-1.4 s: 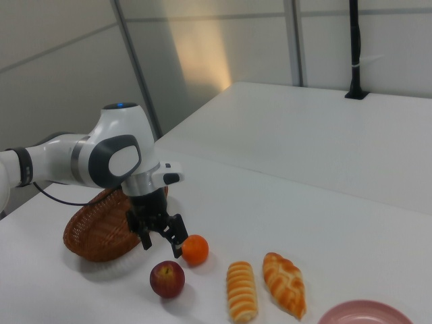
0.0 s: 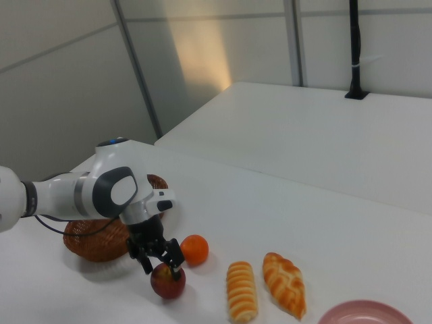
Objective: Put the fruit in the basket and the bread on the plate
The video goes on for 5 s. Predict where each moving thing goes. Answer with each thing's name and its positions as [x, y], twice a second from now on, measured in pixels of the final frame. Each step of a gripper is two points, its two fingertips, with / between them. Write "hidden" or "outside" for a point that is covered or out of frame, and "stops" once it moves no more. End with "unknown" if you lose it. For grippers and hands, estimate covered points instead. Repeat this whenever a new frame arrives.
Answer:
red apple: [168, 281] [170, 281] [160, 268] [141, 244] [122, 221] [107, 216] [95, 224] [108, 218] [121, 212] [134, 207] [127, 210]
gripper: [178, 278]/[152, 273] [175, 271]/[150, 265] [182, 284]/[156, 280] [185, 276]/[161, 271] [139, 211]/[116, 209] [124, 226]/[103, 224] [104, 224]/[84, 224] [133, 215]/[115, 211] [213, 229]/[187, 225] [261, 252]/[226, 258] [261, 268]/[226, 277]

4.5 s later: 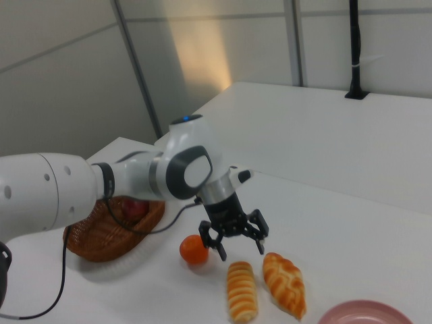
red apple: [134, 207] [127, 210] [121, 214] stops
ridged bread roll: [242, 292] [242, 292] [242, 292] [245, 274] [250, 242] [292, 269] [333, 296] [375, 323] stops
gripper: [261, 252]/[226, 258] [261, 268]/[226, 277] [260, 281]/[226, 292] [265, 287]/[239, 293] [262, 247]/[248, 244] [324, 291]/[310, 281] outside outside/[346, 312] [284, 269]/[246, 255] [201, 228]/[168, 223] [193, 245]/[166, 239]

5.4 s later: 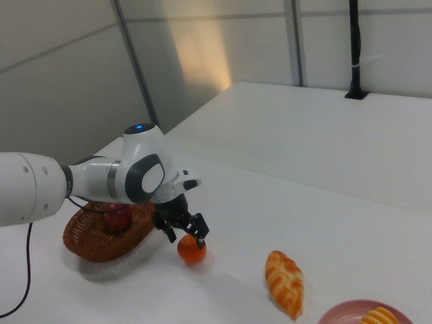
orange: [192, 248] [196, 250] [196, 246] [181, 221] [142, 223] [112, 226] [119, 233] hidden hidden hidden hidden
gripper: [202, 247]/[175, 241] [213, 258]/[186, 254] [212, 258]/[187, 255] [196, 230]/[173, 228] [130, 214]/[108, 212] [119, 220]/[96, 219] [175, 209]/[154, 204] [257, 235]/[223, 237] [310, 262]/[271, 274] [309, 278]/[272, 290] [306, 288]/[274, 300]

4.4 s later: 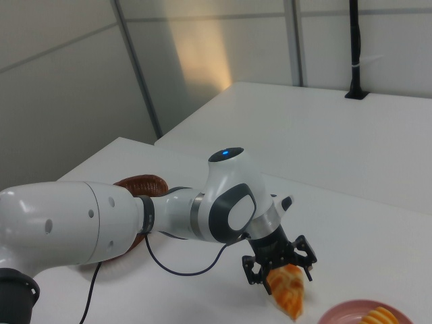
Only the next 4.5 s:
braided pointed bread: [285, 283] [285, 283] [305, 282] [326, 281] [341, 292] [348, 319] [343, 317] stops
gripper: [309, 279]/[272, 291] [307, 286]/[272, 298] [303, 280]/[285, 282] [330, 262]/[319, 257] [342, 314]/[330, 308] outside outside/[331, 319] [344, 315]/[304, 294] [230, 249]/[193, 240] [195, 228]/[160, 221]

